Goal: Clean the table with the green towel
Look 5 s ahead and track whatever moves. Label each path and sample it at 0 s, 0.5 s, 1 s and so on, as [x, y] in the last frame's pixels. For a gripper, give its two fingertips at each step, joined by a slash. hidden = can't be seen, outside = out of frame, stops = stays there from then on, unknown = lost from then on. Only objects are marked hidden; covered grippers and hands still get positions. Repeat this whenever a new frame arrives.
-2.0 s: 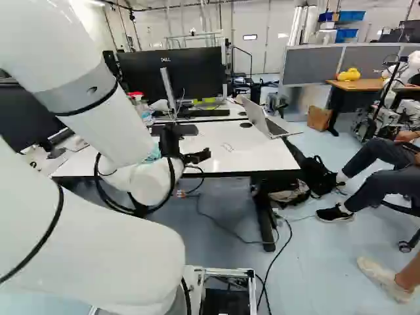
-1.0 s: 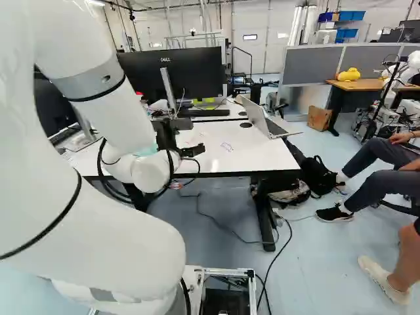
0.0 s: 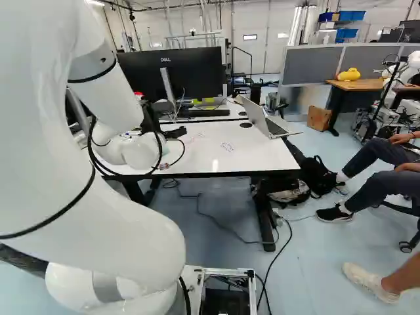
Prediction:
green towel: hidden [147, 154] [147, 154] [147, 154] [147, 154] [146, 154] [145, 153] [146, 149] [153, 143] [163, 138] [171, 137]
robot's right gripper: [156, 133]/[184, 130] [148, 134]/[176, 130] [142, 142]/[168, 137] [137, 151]/[163, 145] [135, 155]/[161, 149] [139, 155]/[158, 150] [147, 153]/[150, 152] [150, 146]/[153, 145] [156, 135]/[159, 135] [166, 132]/[168, 132] [175, 131]/[178, 131]

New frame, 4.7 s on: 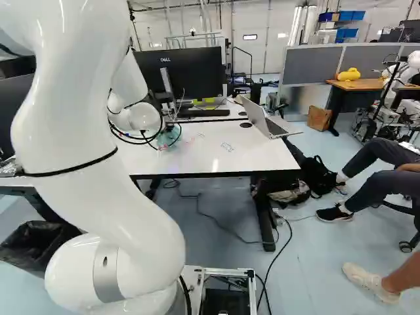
green towel: [167, 137] [173, 137] [179, 138] [182, 138] [182, 139] [183, 139] [183, 140] [186, 139] [191, 136] [197, 135] [197, 137]
robot's right gripper: [169, 132]/[172, 132] [178, 130]/[181, 130] [184, 133]/[187, 133] [185, 135]/[188, 135] [185, 138]/[188, 138] [185, 139]/[188, 139] [185, 140]/[188, 140] [187, 138]/[189, 138] [194, 135]/[196, 135] [201, 133]/[204, 133] [200, 136]/[203, 136]

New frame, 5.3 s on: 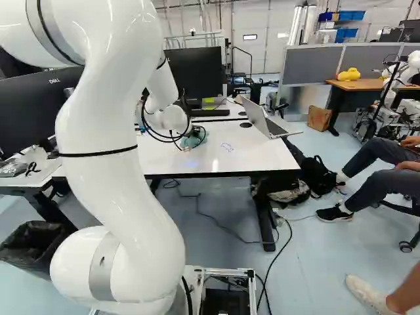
green towel: [192, 140] [184, 142] [182, 140] [188, 137] [194, 135] [200, 136] [194, 138] [188, 140] [180, 142] [173, 144] [167, 145]
robot's right gripper: [196, 138]/[198, 137] [187, 140]/[190, 140] [184, 139]/[187, 138] [191, 135]/[194, 135] [199, 133]/[202, 133] [206, 134]/[208, 134] [199, 136]/[201, 136] [190, 138]/[193, 138] [181, 141]/[184, 141] [176, 141]/[179, 141] [171, 141]/[173, 140]

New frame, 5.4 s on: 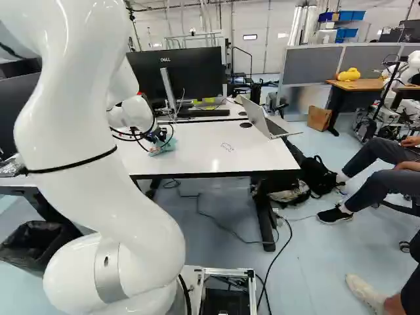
green towel: [162, 146] [157, 148] [159, 146] [167, 140] [176, 135] [188, 132] [190, 133] stops
robot's right gripper: [163, 144]/[166, 143] [158, 146]/[161, 145] [160, 145]/[163, 144] [169, 136]/[172, 135] [179, 129]/[181, 129] [188, 128]/[191, 127] [193, 128]/[196, 128] [193, 130]/[196, 130] [193, 135]/[196, 135] stops

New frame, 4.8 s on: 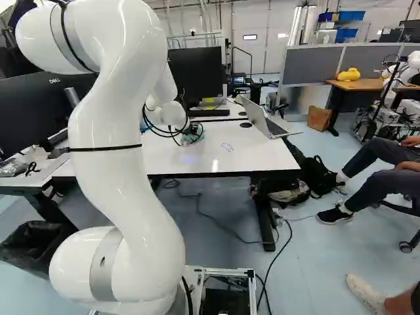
green towel: [192, 135] [194, 133] [198, 132] [194, 135] [191, 137] [187, 138] [182, 138] [180, 137] [187, 134] [194, 132] [198, 133]
robot's right gripper: [193, 136]/[196, 136] [195, 133]/[198, 133] [202, 132]/[205, 132] [203, 136]/[205, 136] [196, 139]/[198, 139] [187, 142]/[190, 142] [180, 142]/[183, 142] [184, 138]/[187, 138] [191, 135]/[193, 134] [198, 132]/[201, 132] [203, 134]/[205, 134]

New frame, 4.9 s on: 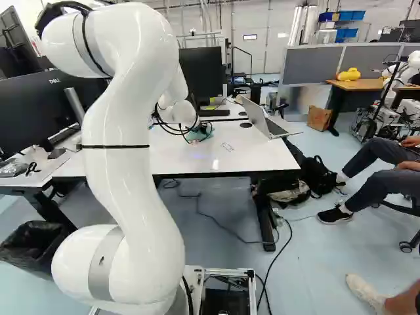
green towel: [199, 133] [194, 136] [189, 139] [183, 141] [177, 141] [173, 142] [166, 145] [162, 146] [165, 146] [174, 145] [178, 144]
robot's right gripper: [203, 134]/[206, 134] [201, 137]/[203, 137] [193, 141]/[196, 140] [185, 143]/[187, 143] [180, 142]/[183, 141] [177, 142]/[180, 142] [168, 141]/[171, 140] [162, 144]/[165, 143] [166, 143]/[169, 143] [175, 141]/[178, 141] [184, 140]/[187, 140]

